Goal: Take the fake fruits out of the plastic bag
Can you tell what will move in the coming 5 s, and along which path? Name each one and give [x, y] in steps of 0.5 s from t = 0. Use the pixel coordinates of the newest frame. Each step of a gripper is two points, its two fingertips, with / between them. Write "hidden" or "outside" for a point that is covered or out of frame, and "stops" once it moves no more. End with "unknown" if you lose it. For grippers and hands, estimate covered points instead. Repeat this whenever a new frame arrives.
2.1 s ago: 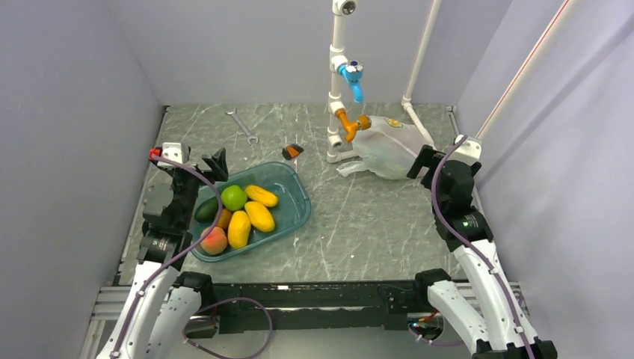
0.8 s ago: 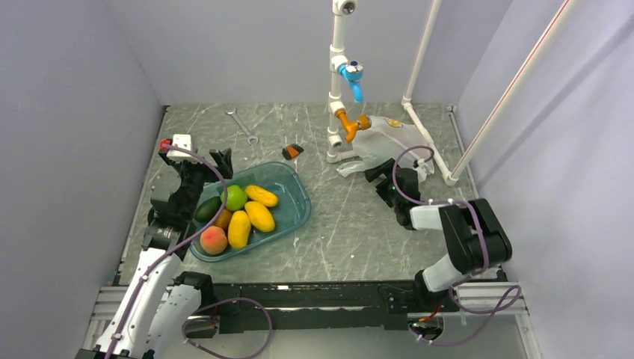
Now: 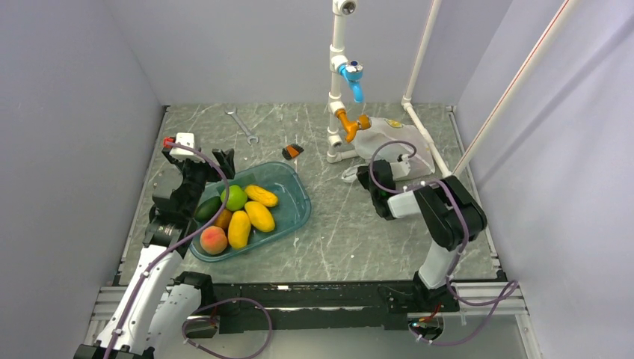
white plastic bag: [392, 149] [386, 162] [377, 192] [366, 215] stops
robot's left gripper: [201, 147]/[232, 149] [204, 147]/[234, 149] [207, 146]/[237, 149] [219, 143]/[247, 149] [258, 154]/[281, 168] [309, 194]/[330, 215] [347, 190]/[371, 210] [334, 186]/[357, 203] [343, 186]/[364, 205] [353, 195]/[353, 195] [350, 198]/[350, 198]
robot's right gripper: [359, 167]/[360, 167] [388, 168]/[388, 168] [391, 166]/[391, 166] [363, 176]/[367, 180] [366, 185]/[392, 190] [386, 187]/[414, 195] [382, 199]/[409, 210] [398, 203]/[419, 217] [381, 210]/[401, 220] [371, 204]/[391, 211] [368, 201]/[388, 207]

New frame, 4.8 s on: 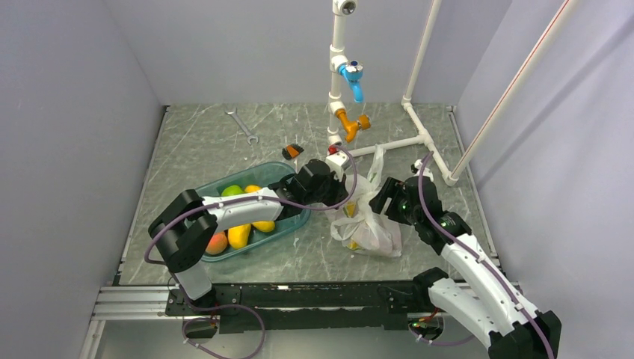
robot's left gripper: [349, 197]/[349, 197] [353, 199]/[353, 199] [346, 193]/[346, 193] [349, 194]/[349, 194] [342, 191]/[342, 191] [337, 190]/[337, 190] [338, 191]/[338, 191] [339, 192]/[339, 192] [339, 192]/[339, 192] [352, 189]/[363, 202] [345, 171]/[362, 196]
robot's right gripper: [371, 201]/[391, 208] [365, 204]/[382, 210] [378, 203]/[387, 206] [367, 208]/[370, 209] [394, 212]/[394, 213] [398, 214]/[400, 216] [371, 187]/[390, 191] [364, 199]/[385, 199] [377, 196]/[379, 196] [374, 199]/[375, 199] [375, 204]/[375, 204]

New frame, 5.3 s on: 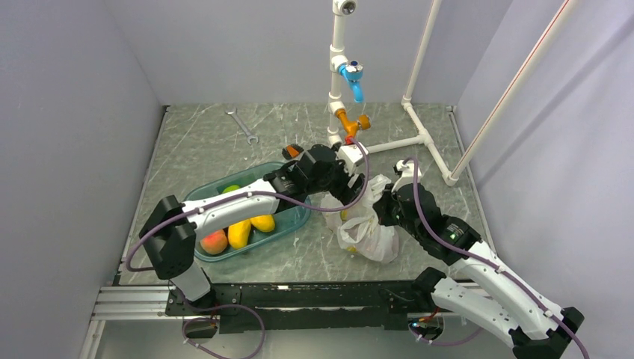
robot's left gripper: [348, 173]/[363, 192] [351, 181]/[351, 181] [330, 174]/[330, 174] [333, 177]/[333, 177] [332, 179]/[332, 179] [330, 180]/[330, 180] [324, 174]/[339, 183] [359, 191]/[377, 221] [358, 178]/[358, 178] [304, 149]/[304, 149] [313, 159]/[313, 159]
robot's right gripper: [375, 205]/[375, 205] [378, 205]/[378, 205] [402, 214]/[406, 216] [374, 195]/[403, 196] [373, 197]/[401, 194] [407, 197]/[408, 197] [399, 196]/[400, 196] [396, 195]/[396, 195] [403, 198]/[403, 198] [413, 202]/[413, 202] [389, 184]/[420, 186]

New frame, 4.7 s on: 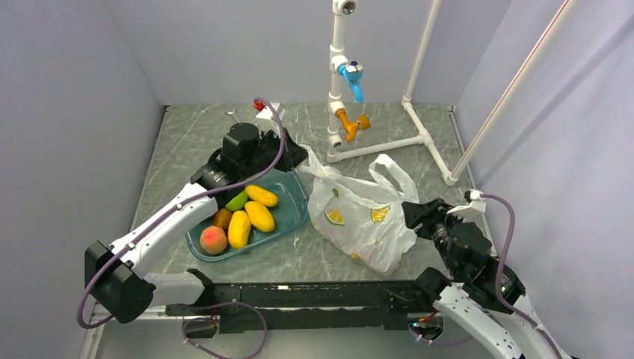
white plastic bag: [362, 214] [363, 216] [363, 216] [363, 216] [379, 199] [391, 181] [380, 186] [375, 190] stops
robot's left gripper: [309, 154]/[309, 154] [314, 160]/[314, 160] [315, 161]/[315, 161] [315, 162]/[315, 162] [318, 138]/[318, 138] [321, 119]/[322, 119] [281, 149]/[304, 156] [323, 180]/[341, 177] [345, 193]/[364, 187] [337, 208]/[359, 200] [351, 212]/[369, 202]
robot's right gripper: [404, 202]/[417, 206] [375, 170]/[410, 166] [372, 171]/[405, 163] [379, 171]/[408, 165] [429, 148]/[429, 148] [416, 161]/[417, 161] [391, 197]/[391, 197] [386, 198]/[387, 198] [383, 206]/[383, 206] stops

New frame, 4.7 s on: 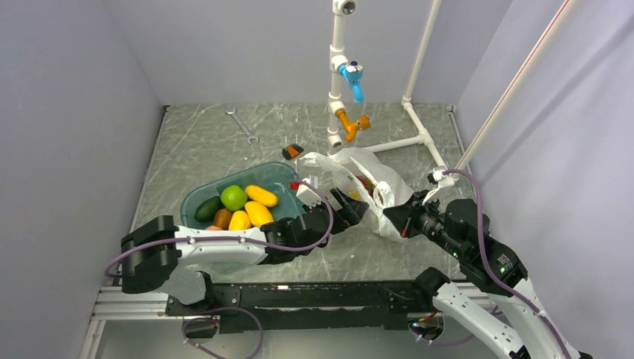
white plastic bag: [371, 189] [372, 191] [372, 192] [369, 195] [370, 198] [368, 202] [367, 210] [368, 213] [371, 214] [373, 212] [376, 205]
bunch of small red fake fruits: [371, 189] [372, 195] [373, 200] [373, 206] [374, 206] [375, 207] hidden hidden hidden hidden [375, 203]
robot's left gripper: [345, 212]/[366, 203] [354, 208]/[370, 199] [358, 207]/[372, 200] [347, 205]/[347, 205] [346, 214]/[346, 214] [346, 218]/[346, 218] [342, 210]/[342, 210] [342, 210]/[342, 210] [343, 215]/[343, 215] [344, 216]/[344, 216] [336, 220]/[336, 220]
robot's right gripper: [384, 209]/[385, 209] [385, 213]/[386, 212] [386, 220]/[386, 220] [388, 231]/[389, 231] [391, 244]/[398, 243] [375, 206]/[396, 200] [359, 261]/[365, 262] [356, 224]/[377, 221] [358, 210]/[387, 203] [366, 205]/[396, 202] [405, 195]/[405, 195]

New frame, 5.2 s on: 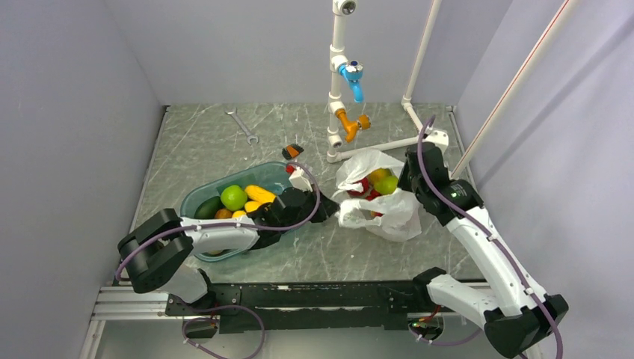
white plastic bag: [378, 195] [373, 198] [372, 209] [371, 211] [373, 214] [371, 223] stops
bunch of small red fake fruits: [374, 201] [374, 203] [375, 208] [375, 210] [377, 215] [376, 223] [375, 218] stops
robot's left gripper: [339, 206]/[339, 206] [332, 216]/[333, 216] [333, 217]/[344, 225] [367, 213]/[375, 219] [374, 217]/[378, 219] [363, 247]/[365, 249] [375, 243]/[380, 247] [359, 229]/[372, 236] [364, 221]/[378, 227] [370, 210]/[382, 214] [366, 218]/[375, 221]
robot's right gripper: [406, 175]/[406, 175] [386, 175]/[387, 175] [385, 187]/[385, 187] [381, 186]/[381, 186] [386, 187]/[386, 187] [397, 218]/[399, 218] [379, 233]/[407, 239] [395, 247]/[395, 247] [384, 244]/[397, 247] [380, 259]/[382, 259] [384, 252]/[385, 252]

